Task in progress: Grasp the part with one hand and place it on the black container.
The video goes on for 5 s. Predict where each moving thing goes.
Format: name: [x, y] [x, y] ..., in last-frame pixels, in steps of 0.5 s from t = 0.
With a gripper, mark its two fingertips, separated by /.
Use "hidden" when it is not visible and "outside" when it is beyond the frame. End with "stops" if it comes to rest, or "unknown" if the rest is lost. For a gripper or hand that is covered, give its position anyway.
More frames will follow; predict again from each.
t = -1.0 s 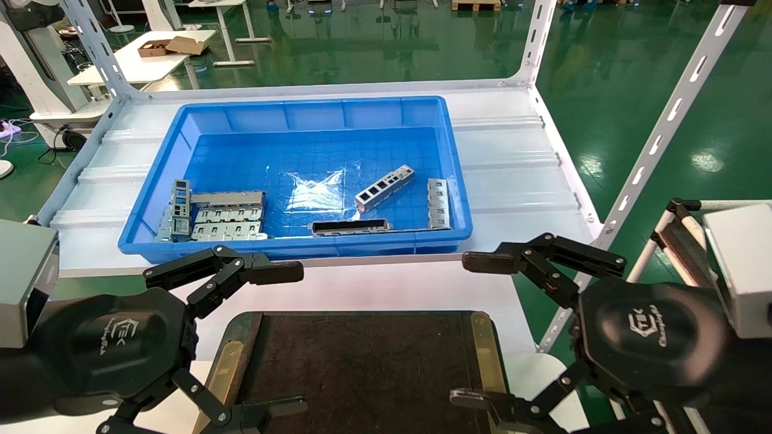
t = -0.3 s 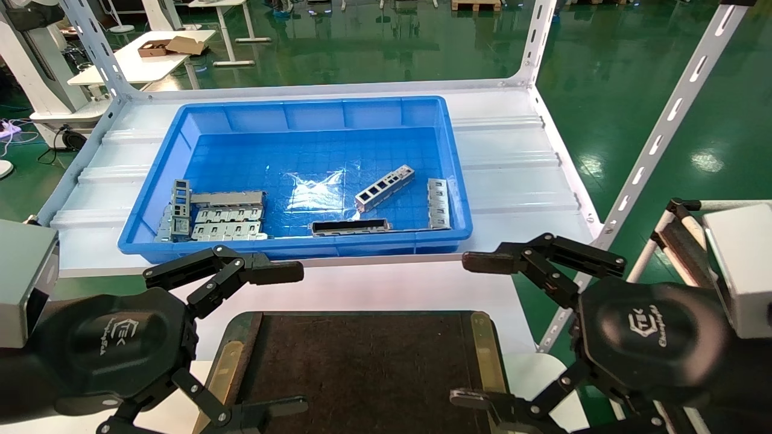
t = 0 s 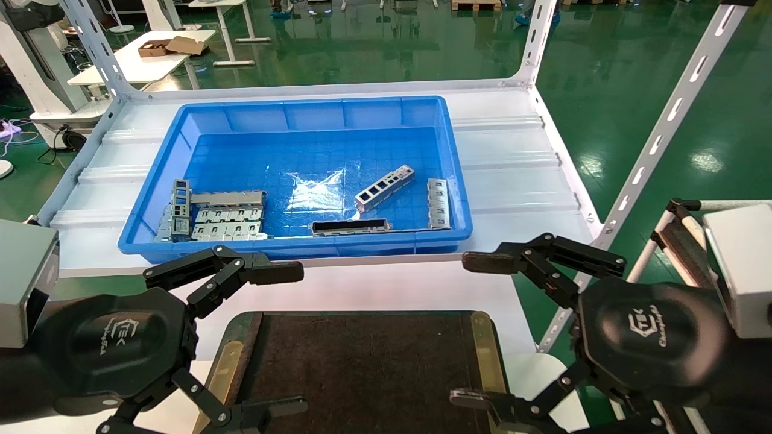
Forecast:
perforated metal bracket: [385, 188] [385, 188] [385, 188] [385, 188] [385, 188] [385, 188] [386, 182] [389, 166] [392, 149] [410, 139] [422, 192]
robot's left gripper: [288, 392]/[288, 284] [335, 310]/[320, 230] [388, 208]/[361, 161] [405, 183]/[375, 149] [397, 192]/[366, 162] [398, 201]/[367, 174] [397, 207]/[370, 184] [394, 200]/[380, 189] [393, 174]/[385, 170] [404, 143]/[397, 139] [408, 174]/[402, 169]
robot's right gripper: [463, 398]/[463, 260] [463, 398]/[463, 260] [463, 398]/[463, 260] [463, 398]/[463, 260] [463, 398]/[463, 260] [462, 397]/[462, 261] [453, 383]/[455, 270] [440, 351]/[442, 291] [437, 328]/[437, 312] stops

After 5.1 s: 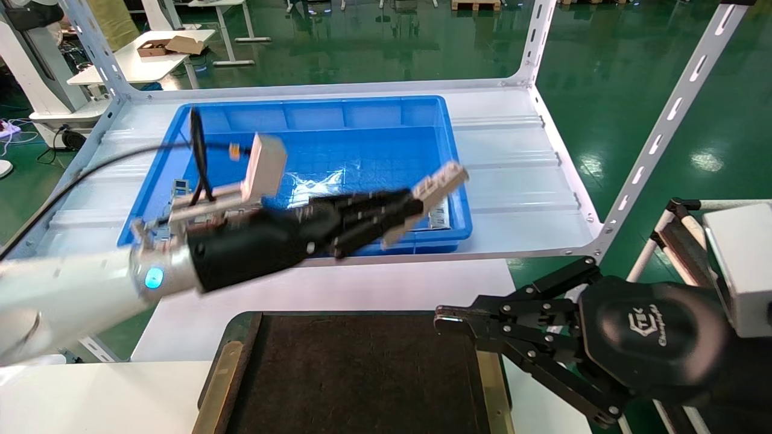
perforated metal bracket: [423, 205] [394, 309] [377, 355] [368, 362] [365, 356] [371, 356] [371, 361] [371, 363] stops
robot's left gripper: [407, 192]/[400, 186] [386, 291]/[379, 285] [368, 350]/[361, 348] [365, 359]/[357, 358] [361, 353]/[353, 355] [368, 356]/[361, 358] [368, 361]/[361, 363] [367, 365]/[359, 366] [374, 355]/[365, 356] [375, 347]/[355, 342] [335, 386]/[308, 360]
robot's right gripper: [436, 323]/[437, 316] [436, 323]/[437, 316] [436, 323]/[437, 316] [436, 323]/[437, 316] [436, 323]/[437, 316] [436, 323]/[437, 316] [436, 323]/[436, 316] [436, 323]/[436, 316] [436, 326]/[437, 313] [439, 346]/[440, 296] [450, 378]/[452, 273]

